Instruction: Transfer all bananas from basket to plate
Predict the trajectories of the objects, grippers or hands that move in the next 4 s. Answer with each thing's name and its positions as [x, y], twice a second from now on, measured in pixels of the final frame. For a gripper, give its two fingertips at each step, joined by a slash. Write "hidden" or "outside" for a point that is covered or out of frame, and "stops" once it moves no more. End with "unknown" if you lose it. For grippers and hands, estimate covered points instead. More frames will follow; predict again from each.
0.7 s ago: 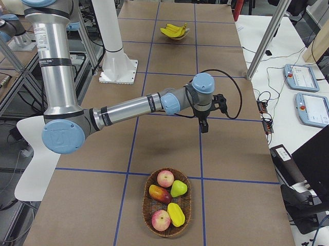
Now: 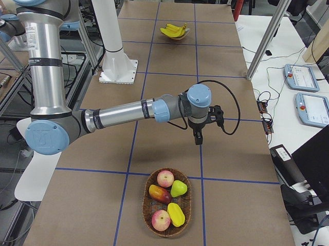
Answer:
robot's left gripper: outside/[196, 1] outside/[194, 1] outside/[192, 1] outside/[191, 1] outside/[191, 1] outside/[190, 2] outside/[187, 1] stops
robot's right gripper: [194, 125]/[197, 142] [190, 131]/[194, 148] [186, 137]/[191, 154] [186, 138]/[191, 155] [185, 138]/[190, 155] [185, 138]/[190, 154] [185, 137]/[190, 153] [189, 131]/[195, 147] [190, 129]/[196, 145]

